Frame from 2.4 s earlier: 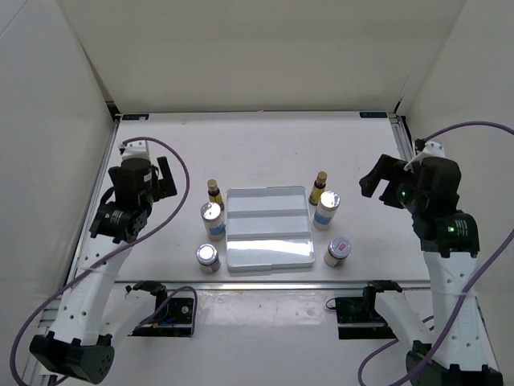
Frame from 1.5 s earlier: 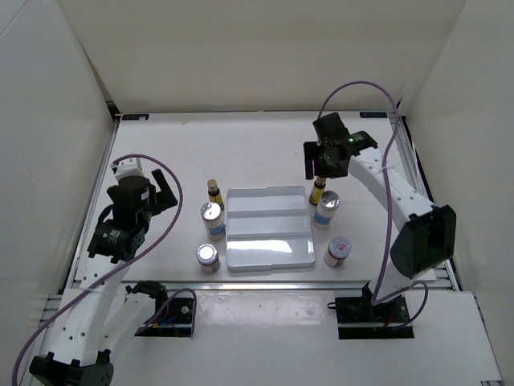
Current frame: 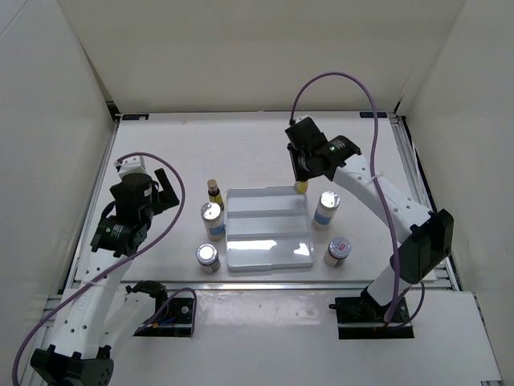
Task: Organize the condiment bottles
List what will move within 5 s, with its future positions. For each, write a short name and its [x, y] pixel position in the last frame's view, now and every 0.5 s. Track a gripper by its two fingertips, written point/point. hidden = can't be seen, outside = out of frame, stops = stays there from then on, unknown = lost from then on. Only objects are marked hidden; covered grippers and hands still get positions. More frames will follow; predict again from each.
small yellow-label bottle: [301, 178] [294, 190] [292, 195] stops
small yellow-label bottle: [215, 195] [215, 195] [215, 195] [215, 195] [215, 195] [215, 195] [215, 194] [240, 185] [240, 187] [237, 190] [236, 192]
robot's left gripper: [142, 200]/[170, 190] [142, 200]/[170, 190] [145, 200]/[173, 191] [179, 174]/[204, 171] [200, 177]/[222, 177] [203, 182]/[220, 182] [208, 179]/[218, 179] [234, 169]/[244, 171] [233, 179]/[243, 181] [221, 171]/[248, 175] [177, 189]/[205, 189]
robot's right gripper: [300, 174]/[309, 171] [293, 188]/[301, 187] [288, 186]/[317, 181] [334, 185]/[368, 184] [345, 204]/[379, 203] [345, 205]/[380, 204] [346, 207]/[381, 206] [347, 211]/[382, 209] [348, 211]/[383, 210] [334, 214]/[367, 212] [322, 205]/[352, 205]

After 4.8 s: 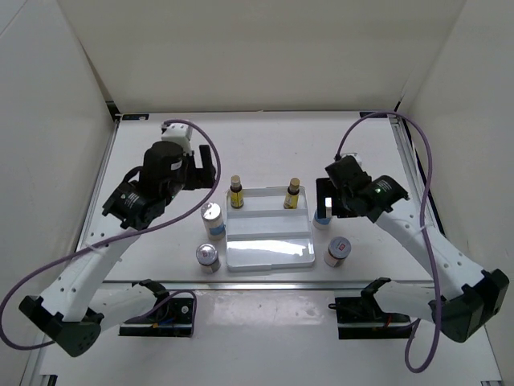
tall blue-label shaker: [325, 210] [326, 209] [321, 207] [306, 209] [300, 212] stops
robot's left gripper: [185, 169]/[215, 170] [173, 198]/[201, 198] [176, 200]/[204, 200] [178, 202]/[206, 202] [183, 205]/[210, 204] [185, 205]/[212, 204] [185, 205]/[212, 204] [185, 205]/[212, 204] [188, 204]/[215, 204] [200, 208]/[225, 208] [201, 208]/[221, 210]
robot's right gripper: [324, 211]/[355, 210] [319, 205]/[339, 205] [318, 201]/[338, 198] [300, 211]/[319, 207] [293, 207]/[311, 204] [292, 203]/[310, 201] [292, 199]/[311, 196] [292, 206]/[310, 204] [291, 208]/[320, 207] [315, 209]/[347, 208] [334, 216]/[367, 216]

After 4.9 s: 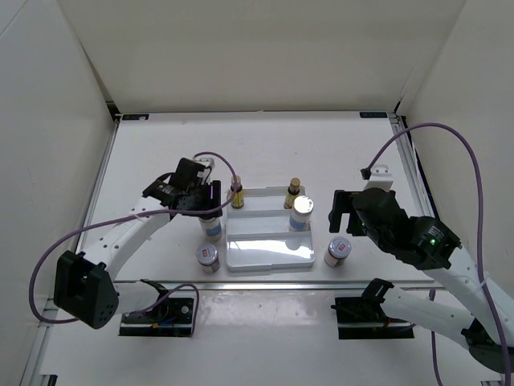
tall blue-label shaker: [210, 222] [227, 193] [239, 212] stops
short silver-lid jar: [337, 252] [337, 252] [337, 252] [337, 252] [337, 252] [337, 252] [337, 250] [333, 243] [333, 242] [333, 242] [328, 243]
robot's left gripper: [202, 212]/[221, 213] [216, 184]/[236, 187] [232, 201]/[251, 205] [230, 203]/[253, 207] [214, 186]/[241, 190] [184, 209]/[213, 213] stops
robot's right gripper: [330, 215]/[363, 214] [338, 218]/[371, 219] [339, 221]/[372, 222] [324, 235]/[356, 239] [325, 246]/[356, 253] [331, 249]/[350, 256] [330, 249]/[349, 255] [329, 242]/[329, 242] [326, 232]/[357, 240] [324, 230]/[352, 238] [325, 233]/[345, 239]

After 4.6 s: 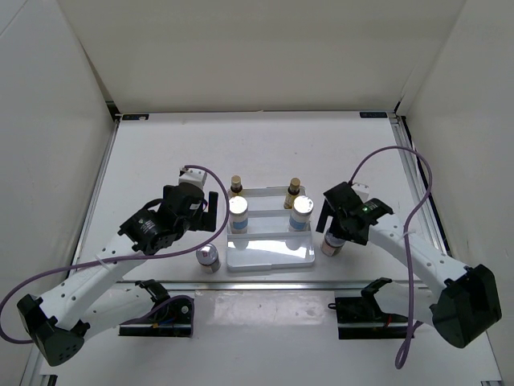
short silver-lid jar: [333, 242] [327, 243] [320, 244] [312, 246] [303, 249] stops
short silver-lid jar: [208, 257] [208, 257] [208, 257] [208, 257] [208, 257] [208, 257] [208, 257] [209, 250] [218, 241] [233, 243] [239, 246]
robot's left gripper: [184, 210]/[213, 215] [184, 210]/[213, 215] [184, 210]/[213, 215] [184, 210]/[213, 215] [184, 210]/[213, 215] [192, 223]/[219, 225] [196, 251]/[222, 247] [198, 254]/[218, 250] [204, 233]/[224, 230] [227, 238]/[248, 238] [228, 240]/[249, 240]
robot's right gripper: [323, 230]/[352, 238] [326, 234]/[346, 240] [331, 229]/[351, 235] [301, 239]/[321, 239] [294, 239]/[314, 238] [286, 234]/[315, 233] [293, 229]/[322, 229] [296, 230]/[326, 230] [299, 230]/[329, 231] [301, 231]/[331, 232] [303, 233]/[333, 233]

